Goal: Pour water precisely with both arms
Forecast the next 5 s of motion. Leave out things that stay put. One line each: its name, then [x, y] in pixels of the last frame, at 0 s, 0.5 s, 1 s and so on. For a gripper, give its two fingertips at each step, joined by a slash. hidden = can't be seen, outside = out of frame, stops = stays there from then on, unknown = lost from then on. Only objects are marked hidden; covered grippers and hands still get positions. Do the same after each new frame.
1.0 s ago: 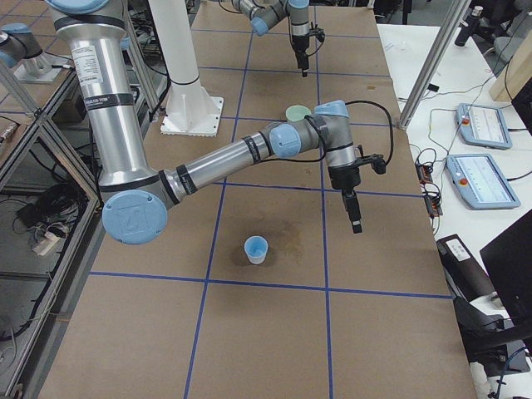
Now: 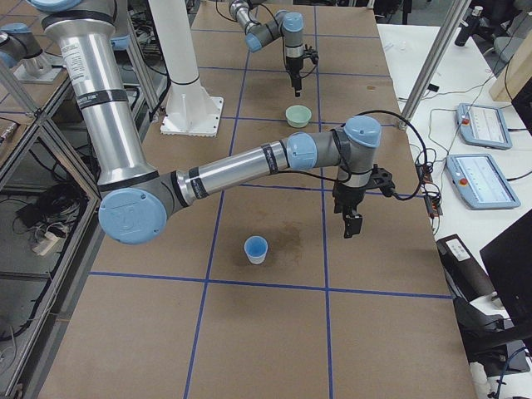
light green bowl: [298, 116] [298, 116] [299, 116] [299, 116] [299, 116] [300, 102] [300, 86] [301, 71] [299, 58] [297, 46] [294, 35]
robot's left gripper: [295, 89]/[298, 98] [295, 93]/[298, 103] [297, 101]/[300, 111] [297, 106]/[300, 112] [298, 110]/[299, 111] [301, 105]/[301, 105] [309, 83]/[309, 84] [296, 63]/[296, 63] [292, 54]/[292, 54] [295, 46]/[295, 46] [294, 32]/[294, 32]

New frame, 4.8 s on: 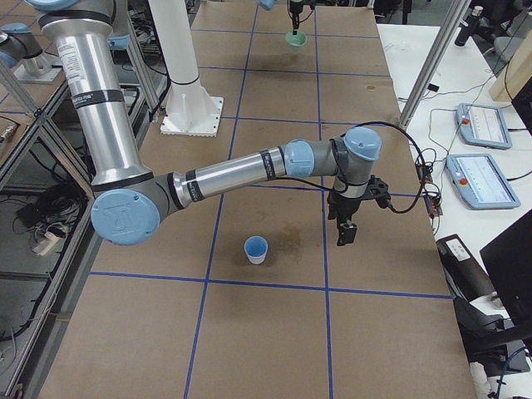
robot's left gripper: [295, 37]/[295, 37] [292, 29]/[292, 29] [289, 30]/[289, 30] [290, 31]/[290, 31] [290, 27]/[291, 32] [301, 19]/[302, 24] [310, 5]/[309, 13] outside outside outside outside
robot's right gripper: [331, 220]/[340, 244] [331, 220]/[340, 244] [331, 220]/[340, 244] [331, 220]/[340, 245] [331, 220]/[340, 245] [327, 224]/[335, 248] [314, 234]/[320, 260] [293, 246]/[296, 273] [287, 247]/[287, 275] [291, 241]/[290, 269] [291, 236]/[290, 264]

